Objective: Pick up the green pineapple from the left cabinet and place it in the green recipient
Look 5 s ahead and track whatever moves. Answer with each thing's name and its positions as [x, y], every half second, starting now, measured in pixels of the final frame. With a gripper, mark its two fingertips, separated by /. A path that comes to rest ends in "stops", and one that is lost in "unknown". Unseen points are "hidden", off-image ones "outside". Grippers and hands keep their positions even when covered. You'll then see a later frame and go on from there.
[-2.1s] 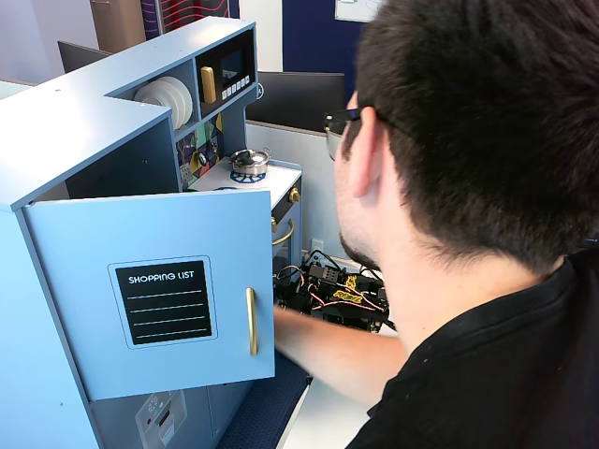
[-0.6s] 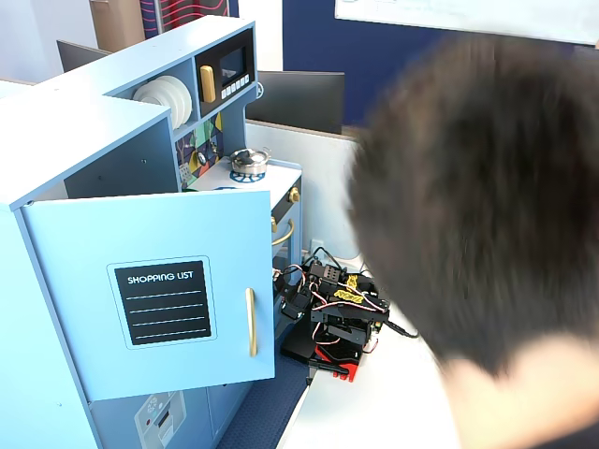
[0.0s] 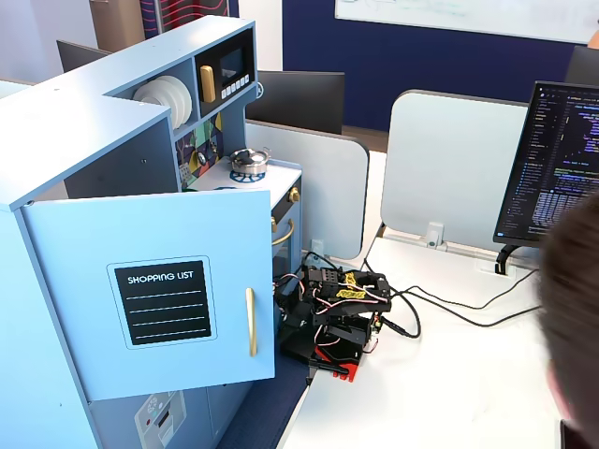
black robot gripper: [246, 326]/[249, 331] [239, 317]/[241, 324] [230, 307]/[233, 315] [220, 295]/[223, 306] [207, 285]/[211, 301] [195, 282]/[198, 301] [182, 282]/[186, 302] [174, 285]/[177, 303] [168, 289]/[171, 304] [165, 295]/[168, 304] [195, 270]/[196, 279]

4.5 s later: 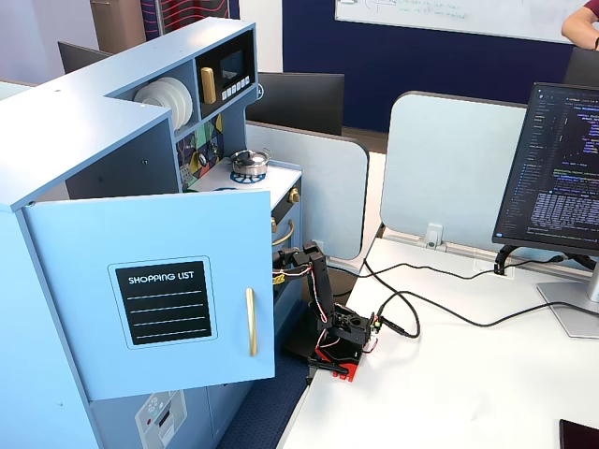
green toy pineapple: hidden hidden hidden [225, 196] [207, 181] hidden hidden hidden hidden hidden hidden
black robot gripper: [165, 295]/[168, 304] [195, 270]/[196, 279] [220, 240]/[220, 248] [221, 196]/[219, 203] [203, 181]/[199, 189] [191, 176]/[186, 187] [193, 176]/[189, 190] [211, 199]/[212, 207] [236, 266]/[238, 273] [247, 303]/[250, 309] [253, 320]/[256, 326]

